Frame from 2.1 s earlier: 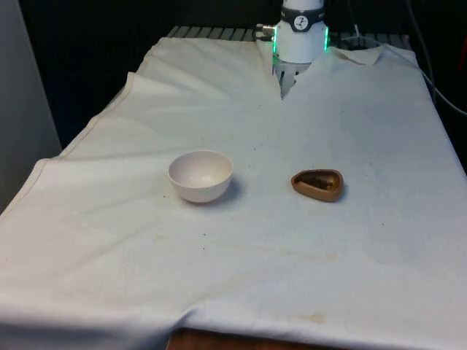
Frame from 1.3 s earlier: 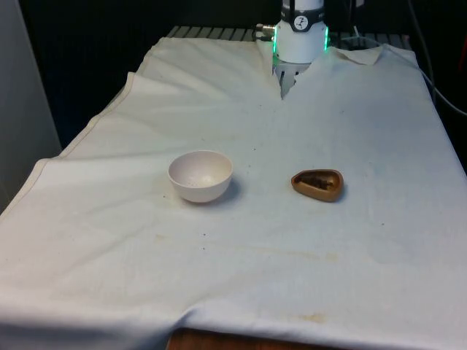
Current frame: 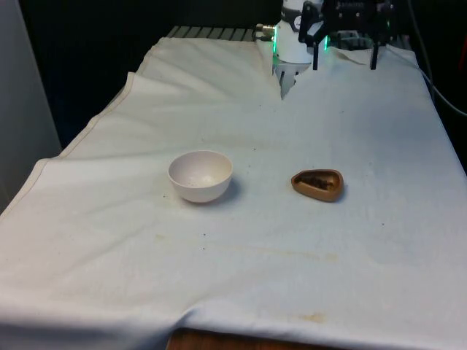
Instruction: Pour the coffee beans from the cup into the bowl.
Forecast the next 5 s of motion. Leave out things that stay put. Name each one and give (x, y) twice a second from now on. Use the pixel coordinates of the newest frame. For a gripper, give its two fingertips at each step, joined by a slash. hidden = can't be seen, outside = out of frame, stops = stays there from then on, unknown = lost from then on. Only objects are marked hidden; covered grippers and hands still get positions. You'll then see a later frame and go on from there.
black robot gripper: (315, 69)/(373, 69) (326, 96)/(383, 95) (327, 120)/(384, 119) (329, 143)/(384, 143) (327, 157)/(381, 158) (324, 169)/(377, 170) (322, 180)/(373, 182) (325, 184)/(366, 187) (329, 187)/(358, 191) (335, 189)/(350, 192) (336, 187)/(349, 190)

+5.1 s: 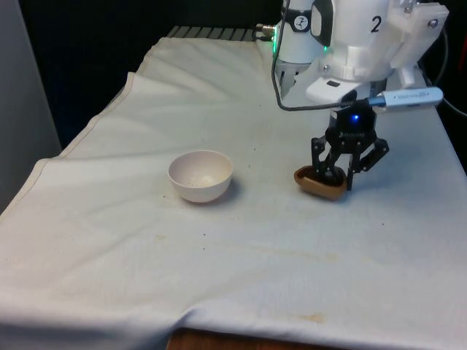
brown wooden cup: (322, 182) (319, 167) (315, 153) (303, 144) (291, 135) (271, 130) (251, 127) (235, 126) (226, 124) (218, 126) (212, 128)
dark coffee beans: (318, 178) (315, 164) (312, 149) (300, 140) (287, 131) (268, 126) (246, 123) hidden hidden hidden hidden
black robot gripper: (336, 187)/(349, 190) (334, 173)/(346, 176) (332, 159)/(344, 163) (321, 150)/(333, 154) (308, 142)/(321, 145) (289, 137)/(302, 139) (268, 134)/(281, 135) (252, 132)/(265, 132) (243, 130)/(257, 128) (235, 130)/(248, 128) (229, 130)/(242, 127)

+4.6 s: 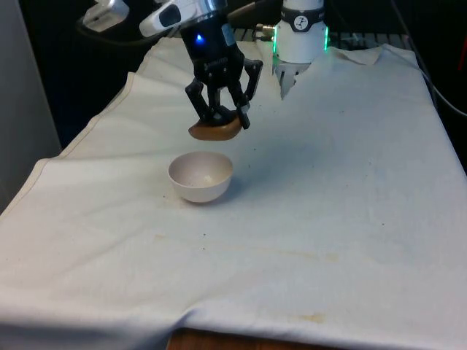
brown wooden cup: (216, 126) (212, 129) (209, 133) (207, 130) (205, 127) (206, 125) (210, 123) (214, 121) (212, 114) (209, 108) (206, 101)
black robot gripper: (233, 130)/(247, 128) (228, 131)/(241, 127) (225, 133)/(237, 128) (222, 127)/(234, 121) (219, 121)/(230, 114) (221, 117)/(230, 109) (225, 113)/(233, 105) (227, 109)/(235, 100) (223, 100)/(231, 90) (219, 91)/(226, 82) (214, 82)/(220, 73)

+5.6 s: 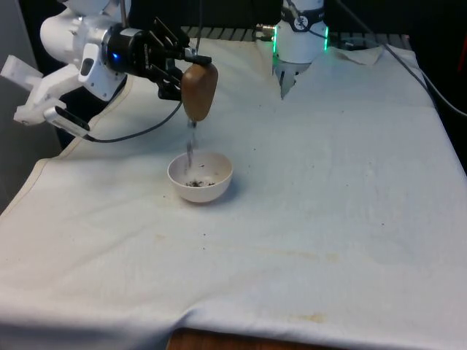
brown wooden cup: (199, 90) (199, 85) (198, 79) (199, 81) (199, 82) (199, 77) (196, 69) (196, 69) (194, 63) (193, 61) (192, 57)
dark coffee beans: (194, 165) (197, 174) (201, 183) stops
black robot gripper: (206, 70)/(211, 61) (204, 64)/(209, 54) (203, 58)/(207, 48) (204, 60)/(207, 50) (204, 61)/(207, 51) (203, 55)/(207, 46) (198, 46)/(201, 36) (198, 45)/(201, 35) (195, 40)/(197, 30) (193, 37)/(196, 27) (191, 34)/(193, 24)

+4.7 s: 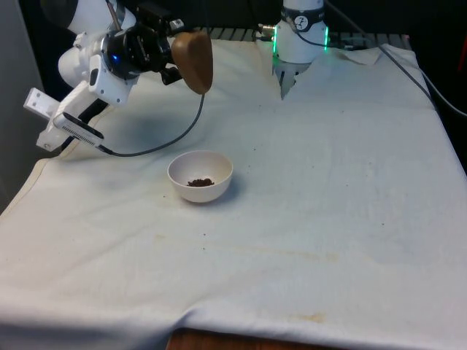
brown wooden cup: (193, 61) (190, 55) (187, 50) (184, 45) (197, 53) (215, 65) (228, 74) (237, 74) (247, 72) (259, 82) (271, 92)
black robot gripper: (193, 37)/(196, 27) (189, 31)/(191, 21) (185, 26)/(186, 16) (181, 21)/(182, 12) (196, 29)/(198, 20) (217, 42)/(220, 31) (232, 50)/(235, 40) (243, 51)/(247, 41) (255, 50)/(259, 40) (268, 60)/(271, 50) (280, 72)/(285, 62)

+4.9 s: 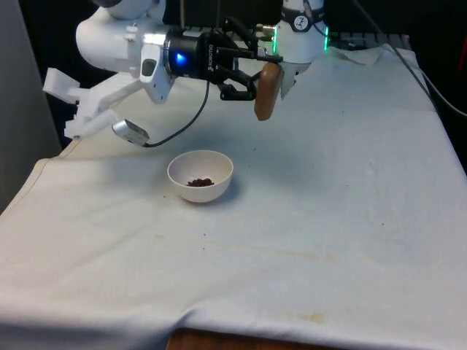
brown wooden cup: (269, 90) (279, 101) (290, 111) (299, 117) (307, 121) (316, 125) (321, 131) (324, 137) (321, 140) (317, 142) (314, 144)
black robot gripper: (278, 69)/(282, 59) (290, 82)/(295, 72) (302, 94)/(307, 84) (312, 102)/(319, 92) (322, 107)/(329, 97) (332, 111)/(339, 102) (338, 120)/(347, 111) (341, 128)/(350, 119) (338, 132)/(348, 124) (333, 135)/(343, 128) (331, 137)/(341, 131)

